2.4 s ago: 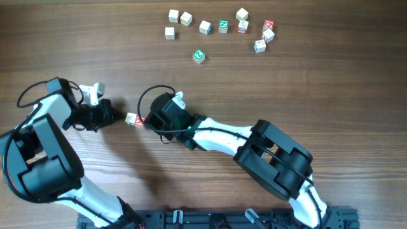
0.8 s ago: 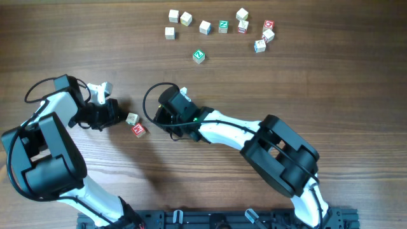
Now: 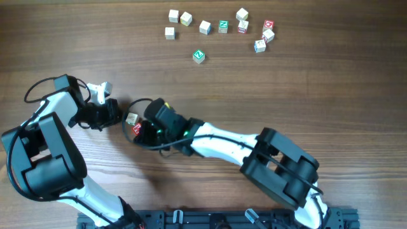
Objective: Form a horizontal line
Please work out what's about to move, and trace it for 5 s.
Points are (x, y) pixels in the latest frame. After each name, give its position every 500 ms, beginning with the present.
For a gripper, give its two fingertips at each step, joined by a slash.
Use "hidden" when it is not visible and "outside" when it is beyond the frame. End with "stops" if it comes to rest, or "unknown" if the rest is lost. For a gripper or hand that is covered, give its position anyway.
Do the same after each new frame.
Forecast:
robot's right gripper: (135, 140)/(135, 140) (130, 136)/(130, 136) (136, 141)/(136, 141) (140, 137)/(140, 137) (144, 131)/(144, 131) (144, 130)/(144, 130) (148, 126)/(148, 126) (152, 130)/(152, 130) (171, 114)/(180, 117) (159, 107)/(182, 99) (155, 101)/(172, 93)

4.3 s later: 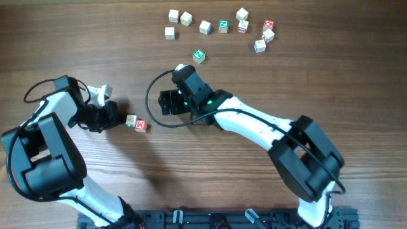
robot's right gripper: (160, 100)/(184, 96) (155, 106)/(174, 97) (160, 100)/(168, 96) (162, 115)/(169, 113) (151, 122)/(158, 122) (147, 119)/(162, 119) (168, 128)/(168, 128) (163, 131)/(163, 131) (166, 132)/(166, 132) (163, 133)/(163, 133) (157, 134)/(157, 134)

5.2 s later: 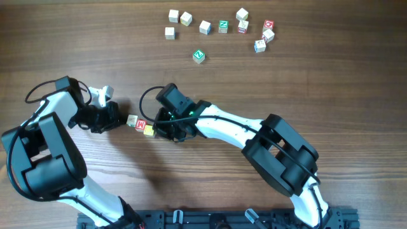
robot's left gripper: (128, 121)/(128, 121) (128, 121)/(128, 121) (128, 121)/(128, 121) (128, 121)/(128, 121) (128, 121)/(128, 121) (128, 121)/(128, 121) (127, 121)/(128, 121) (127, 121)/(128, 121) (127, 121)/(128, 121) (121, 118)/(121, 118) (134, 87)/(134, 87)
robot's right gripper: (156, 132)/(156, 132) (163, 132)/(163, 132) (148, 142)/(148, 142) (142, 141)/(143, 141) (147, 143)/(147, 143) (145, 141)/(145, 141) (143, 135)/(143, 135) (144, 138)/(144, 138) (145, 136)/(145, 136) (148, 143)/(148, 144) (191, 110)/(191, 110)

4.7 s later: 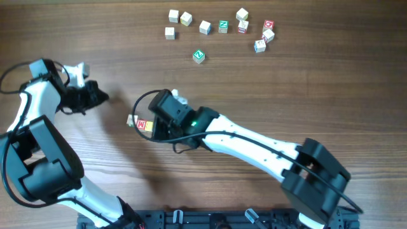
robot's left gripper: (109, 96)/(109, 96) (138, 90)/(138, 90) (133, 105)/(133, 105) (135, 102)/(135, 102) (137, 107)/(137, 107) (137, 110)/(137, 110) (137, 112)/(137, 112) (137, 114)/(138, 114) (137, 115)/(138, 115) (138, 115)/(138, 115) (129, 109)/(129, 109)
robot's right gripper: (161, 131)/(161, 131) (214, 98)/(215, 98) (238, 98)/(238, 98) stops

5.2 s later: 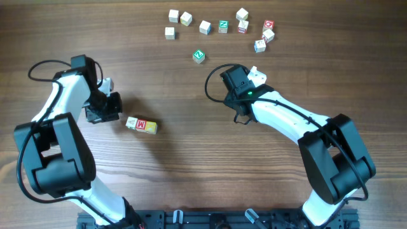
robot's left gripper: (118, 118)/(119, 118) (126, 124)/(126, 124) (128, 126)/(128, 126) (129, 126)/(129, 125) (130, 121)/(130, 121) (132, 123)/(132, 123) (132, 124)/(133, 123) (127, 112)/(127, 112) (126, 96)/(126, 96) (139, 106)/(139, 106) (133, 114)/(133, 114)
robot's right gripper: (240, 99)/(241, 99) (240, 99)/(241, 99) (240, 99)/(241, 99) (240, 99)/(241, 99) (240, 99)/(241, 99) (240, 99)/(241, 99) (225, 106)/(226, 106) (234, 89)/(234, 89) (238, 85)/(238, 85) (239, 88)/(240, 88) (240, 89)/(240, 89)

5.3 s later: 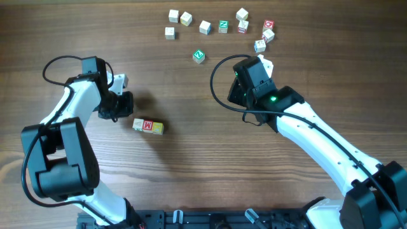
robot's left gripper: (131, 112)/(131, 112) (134, 117)/(134, 117) (135, 119)/(135, 119) (137, 121)/(137, 121) (137, 121)/(137, 121) (137, 121)/(137, 121) (137, 121)/(137, 121) (137, 122)/(137, 122) (136, 123)/(137, 123) (137, 124)/(137, 124) (133, 117)/(133, 117)
robot's right gripper: (240, 89)/(240, 89) (240, 89)/(240, 89) (240, 89)/(240, 89) (233, 97)/(233, 97) (187, 125)/(187, 125) (169, 132)/(169, 132) (169, 132)/(169, 132) (168, 130)/(168, 130) (168, 130)/(168, 130) (169, 127)/(169, 127) (193, 120)/(193, 120)

